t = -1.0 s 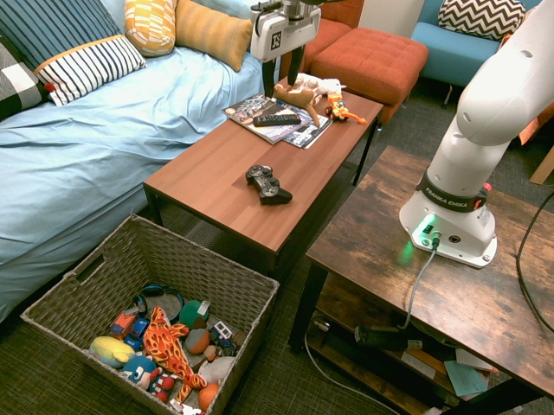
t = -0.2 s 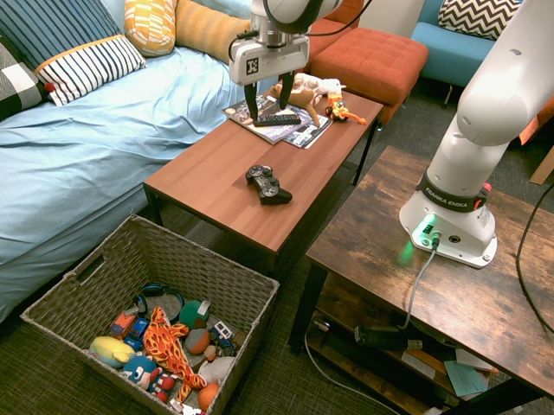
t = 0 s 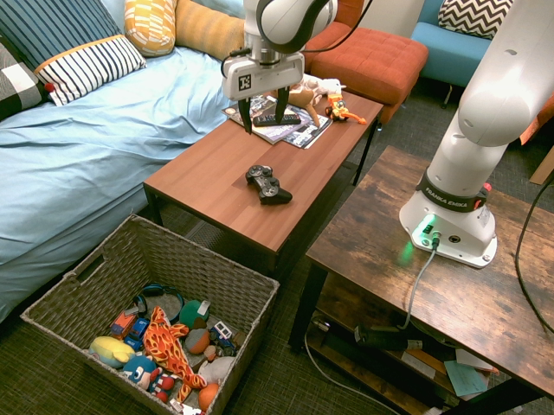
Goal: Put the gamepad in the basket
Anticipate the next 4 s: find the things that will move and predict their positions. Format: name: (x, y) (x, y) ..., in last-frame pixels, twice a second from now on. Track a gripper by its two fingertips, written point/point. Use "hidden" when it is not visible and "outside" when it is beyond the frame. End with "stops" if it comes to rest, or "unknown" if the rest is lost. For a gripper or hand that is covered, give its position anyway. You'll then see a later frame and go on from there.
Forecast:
black gamepad: (268, 185) (268, 185) (268, 185) (268, 185) (268, 185) (260, 176) (238, 167) (201, 202) (178, 223)
robot gripper: (250, 134)/(279, 123) (253, 162)/(280, 151) (254, 177)/(281, 167) (253, 188)/(280, 178) (253, 191)/(277, 181) (249, 182)/(267, 173) (225, 175)/(245, 164) (186, 211)/(206, 197) (163, 233)/(183, 217)

